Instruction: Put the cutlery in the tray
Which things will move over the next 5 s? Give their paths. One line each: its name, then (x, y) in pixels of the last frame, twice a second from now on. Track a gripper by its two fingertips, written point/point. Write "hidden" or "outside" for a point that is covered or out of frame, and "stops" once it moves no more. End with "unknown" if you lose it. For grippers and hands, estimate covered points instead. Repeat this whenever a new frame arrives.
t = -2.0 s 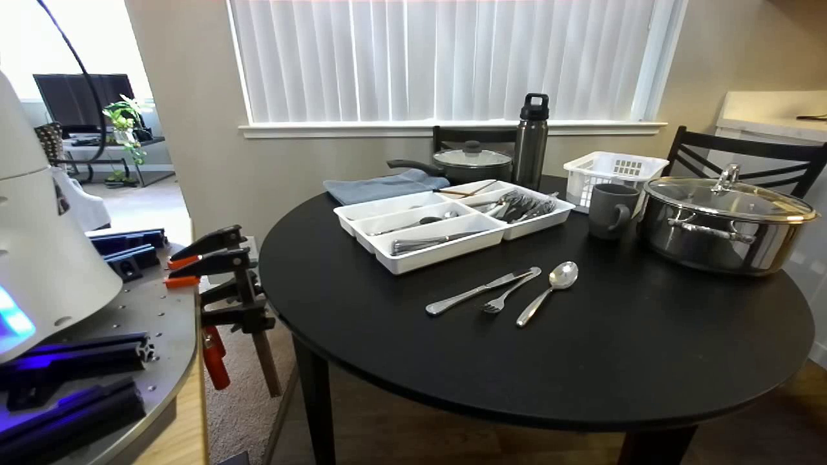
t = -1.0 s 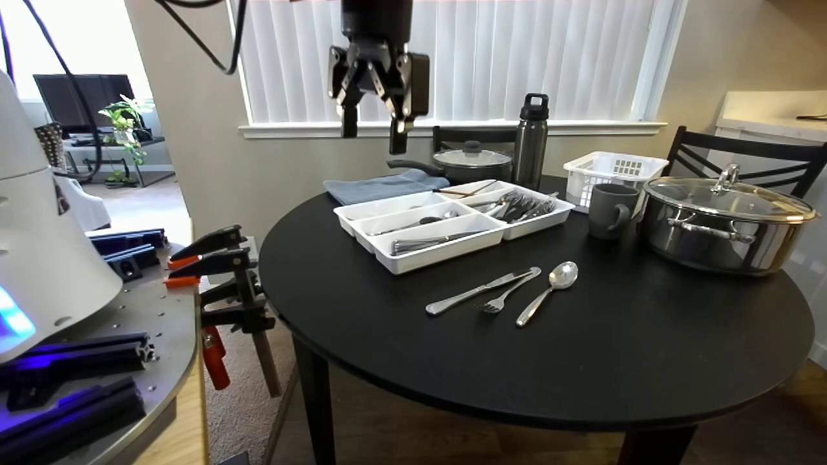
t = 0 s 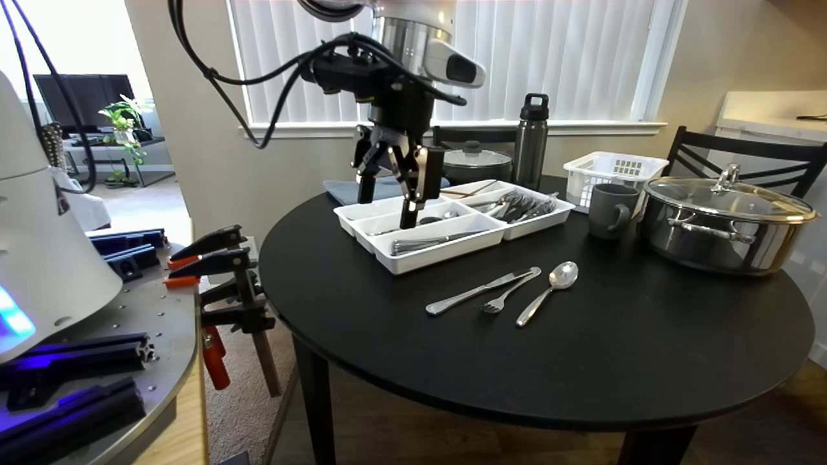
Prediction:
silver table knife: (481, 289) (481, 289) (481, 289) (481, 289) (481, 289) (481, 288) (498, 243) (492, 242) (479, 272) stops
gripper: (406, 228)/(367, 205) (434, 266)/(401, 244) (452, 301)/(421, 274) (467, 317)/(440, 288) (471, 311)/(458, 297) (466, 304)/(459, 297) (484, 262)/(476, 257) (459, 226)/(451, 221) (428, 225)/(420, 219) (468, 238)/(450, 227) (463, 284)/(437, 259)

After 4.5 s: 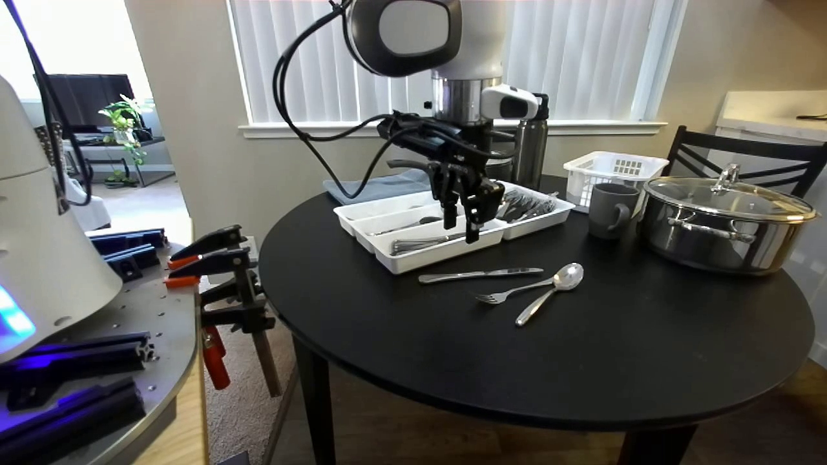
silver table knife: (481, 274) (481, 274) (481, 274) (481, 274) (487, 278) (487, 278) (487, 278) (487, 278) (487, 278) (488, 280) (497, 281)
silver fork: (521, 288) (521, 288) (521, 288) (526, 288) (526, 288) (526, 288) (526, 288) (526, 288) (527, 285) (538, 282) (525, 299)
gripper: (470, 240)/(451, 228) (462, 286)/(436, 260) (459, 299)/(443, 272) (468, 298)/(457, 278) (472, 287)/(468, 281) (474, 283)/(471, 278) (492, 234)/(486, 229) (478, 258)/(463, 242) (476, 289)/(457, 265) (474, 296)/(464, 283) (475, 291)/(473, 288)

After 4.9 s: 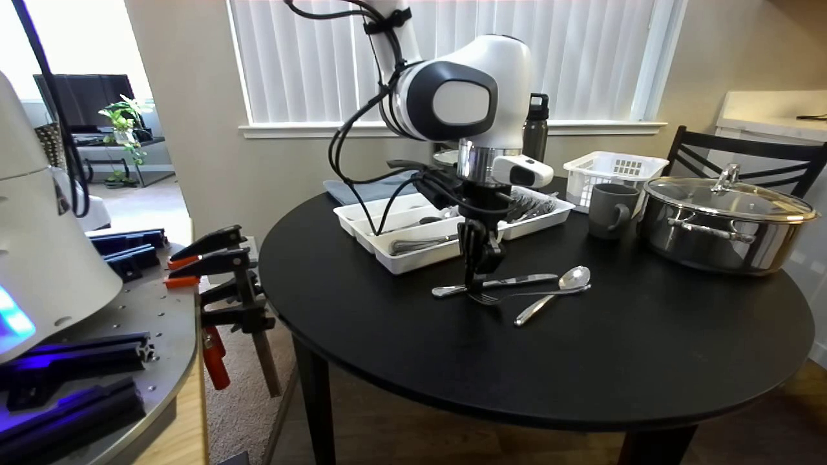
silver table knife: (495, 284) (505, 272) (499, 256) (470, 233) (442, 211) (440, 222) (438, 233) (437, 242) stops
silver fork: (530, 293) (510, 315) (498, 328) stops
gripper: (475, 291)/(471, 287) (476, 291)/(473, 287) (498, 260)/(495, 257) (476, 236)/(473, 232) (424, 218)/(422, 215) (413, 223)/(408, 218) (438, 225)/(418, 209) (512, 225)/(461, 212) (491, 252)/(440, 243) (497, 285)/(440, 276) (506, 312)/(444, 304)

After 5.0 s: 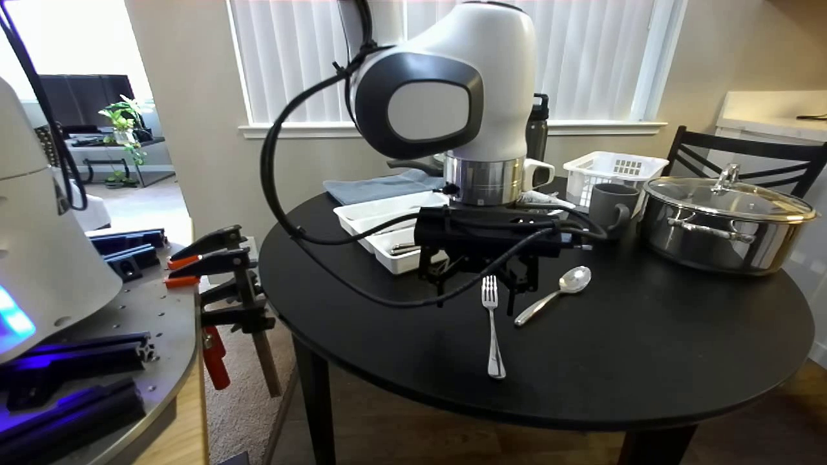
silver fork: (492, 327) (492, 327) (486, 316) (478, 304) (464, 293) (429, 280) (400, 272) (390, 256) (391, 232) (395, 209) (398, 198)
gripper: (506, 312)/(444, 304) (506, 330)/(449, 323) (499, 328)/(471, 325) (479, 314)/(473, 314) (481, 280)/(476, 279) (446, 268)/(442, 266) (420, 263)/(416, 261) (402, 250)/(400, 247) (405, 232)/(403, 230) (411, 206)/(410, 204) (415, 194)/(414, 192)

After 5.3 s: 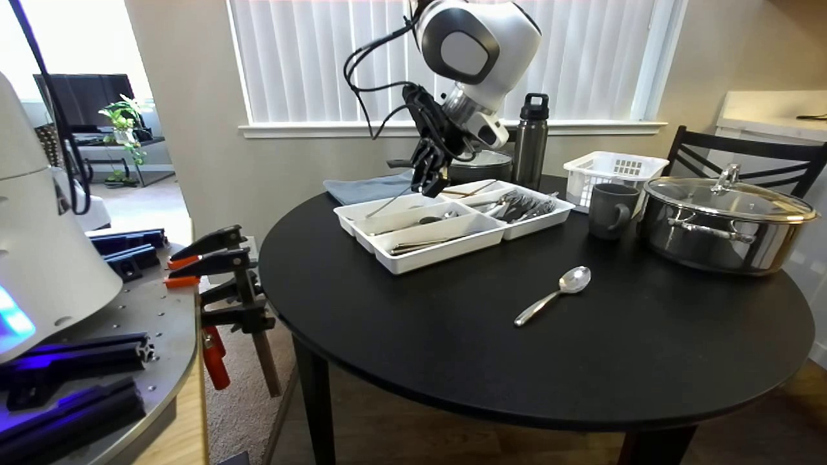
silver fork: (398, 196) (391, 199) (384, 197) (383, 198) (386, 212) stops
gripper: (413, 196)/(412, 193) (407, 198)/(406, 195) (395, 195)/(394, 193) (390, 198)/(388, 193) (407, 200)/(398, 183) (457, 184)/(433, 165) (517, 210)/(476, 198) (557, 265)/(509, 249) (567, 295)/(518, 274) (556, 314)/(521, 295) (547, 306)/(535, 300)

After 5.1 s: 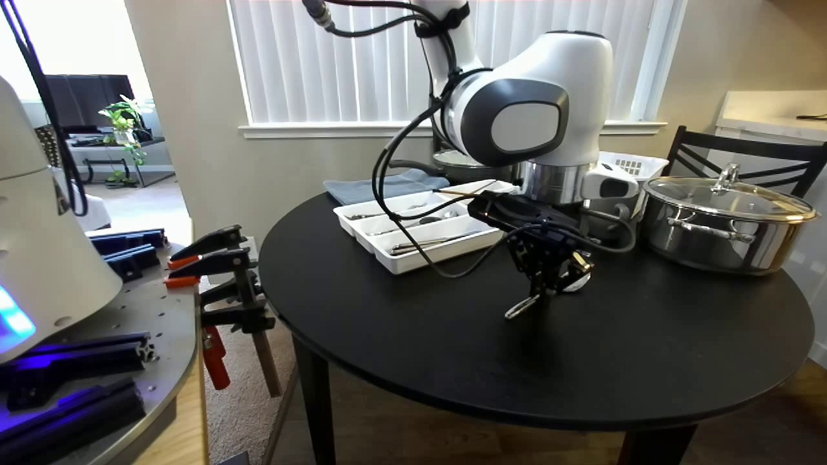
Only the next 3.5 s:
silver spoon: (549, 292) (531, 263) (500, 207) (433, 190) (402, 192) (406, 201) (412, 218) (413, 223)
gripper: (544, 304)/(536, 299) (527, 276)/(522, 273) (493, 214)/(489, 212) (426, 195)/(423, 193) (398, 198)/(396, 196) (401, 201)/(398, 199) (407, 210)/(396, 199) (419, 207)/(398, 188)

